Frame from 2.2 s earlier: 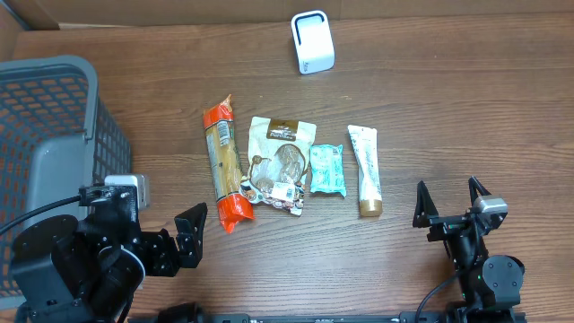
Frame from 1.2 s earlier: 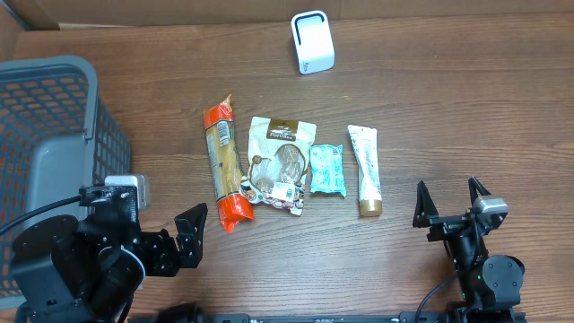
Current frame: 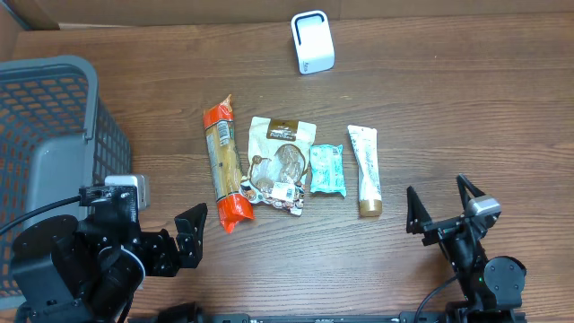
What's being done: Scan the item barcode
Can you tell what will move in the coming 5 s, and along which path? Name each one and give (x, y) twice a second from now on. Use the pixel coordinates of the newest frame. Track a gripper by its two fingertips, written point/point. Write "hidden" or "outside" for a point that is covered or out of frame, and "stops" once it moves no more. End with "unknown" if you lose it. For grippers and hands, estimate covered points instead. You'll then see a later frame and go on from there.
white tube with gold cap: (367, 170) (367, 170) (367, 170) (367, 170) (367, 170) (367, 169) (368, 169) (382, 160) (384, 157) stops
teal wipes packet: (327, 170) (327, 170) (327, 170) (327, 170) (327, 170) (327, 170) (327, 170) (323, 170) (321, 171) (320, 177) (319, 183)
robot's right gripper: (410, 188)/(457, 176) (409, 183)/(457, 168) (396, 149)/(440, 145) (385, 158)/(409, 161) (366, 177)/(388, 176) (334, 207)/(359, 204) (354, 217)/(383, 216) (399, 176)/(431, 185) (384, 156)/(415, 181) (379, 160)/(396, 175) (381, 162)/(385, 165)

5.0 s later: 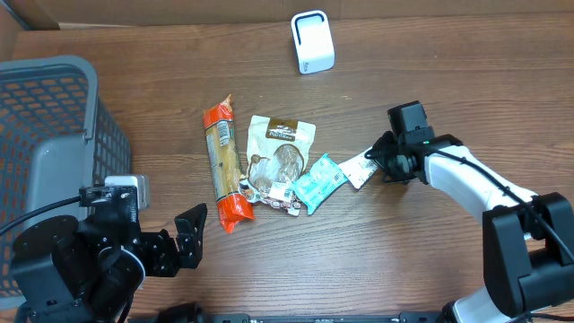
white tube with gold cap: (384, 153) (373, 166) (373, 166) (373, 166) (369, 168) (364, 170) (361, 141) (337, 66) (345, 34) (339, 33) (334, 33)
teal wipes packet: (319, 183) (318, 196) stops
robot's right gripper: (381, 162)/(385, 165) (378, 175)/(397, 176) (380, 168)/(405, 169) (373, 183)/(393, 183) (361, 183)/(379, 183) (365, 186)/(365, 186) (362, 159)/(362, 159) (344, 88)/(345, 88) (357, 39)/(357, 38) (353, 28)/(353, 27) (349, 46)/(349, 46)

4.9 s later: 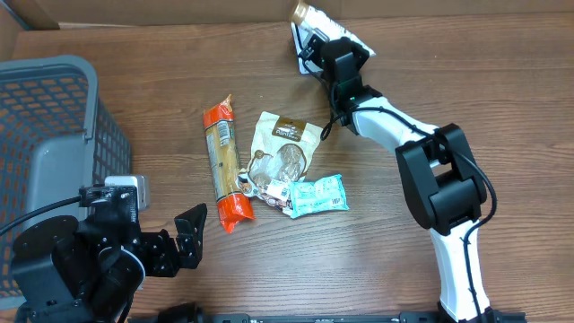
white tube with gold cap: (334, 32) (335, 36) (342, 38) (428, 66) (469, 108) (471, 140) (472, 146) stops
robot's right gripper: (349, 43)/(349, 43) (351, 46)/(351, 46) (350, 53)/(350, 53) (441, 63)/(441, 63) (461, 133)/(461, 133) (451, 132)/(467, 153) (387, 141)/(417, 159) (314, 207)/(338, 212) (315, 210)/(335, 218) (342, 177)/(358, 188) (323, 190)/(351, 209)

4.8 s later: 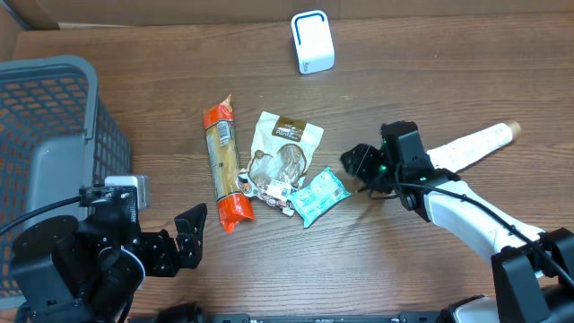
teal wipes packet: (319, 196) (319, 196) (324, 192) (328, 188) hidden hidden hidden (335, 183) (335, 183) (335, 183) (330, 196)
robot's right gripper: (341, 164)/(359, 173) (313, 207)/(337, 221) (320, 210)/(327, 213) (337, 200)/(342, 200) (349, 188)/(371, 180) (317, 195)/(338, 185) (303, 219)/(325, 215) (343, 200)/(366, 201) (356, 172)/(384, 169) (340, 184)/(361, 181) (339, 194)/(341, 193)

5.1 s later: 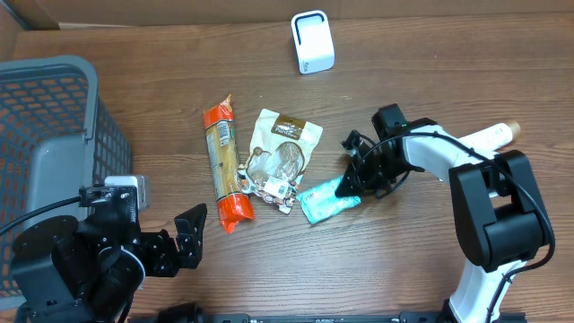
teal wipes packet: (328, 199) (344, 155) (345, 114) (335, 100) hidden (321, 9) (320, 13) (328, 22) (366, 47) (404, 71) (440, 107)
robot's right gripper: (341, 199)/(343, 199) (357, 145)/(358, 145) (380, 122)/(380, 122) (336, 40)/(336, 40) (331, 0)/outside (335, 4)/(335, 4) (326, 7)/(326, 7) (325, 9)/(325, 9) (329, 31)/(329, 31) (411, 71)/(412, 70) (454, 111)/(455, 111)

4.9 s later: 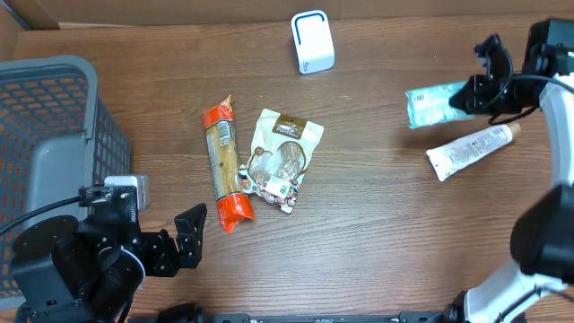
teal wipes packet: (439, 104) (445, 117) stops
cream and brown food pouch: (280, 160) (280, 160) (280, 160) (280, 160) (280, 160) (276, 159) (276, 157) (309, 183) stops
robot's right gripper: (453, 106)/(454, 106) (467, 129)/(472, 129) (463, 136)/(487, 139) (354, 129)/(383, 134) (298, 178)/(322, 183) (274, 178)/(295, 185) (286, 185)/(289, 186) (338, 204)/(353, 195) (312, 159)/(339, 145) (271, 220)/(296, 207) (325, 222)/(351, 211)

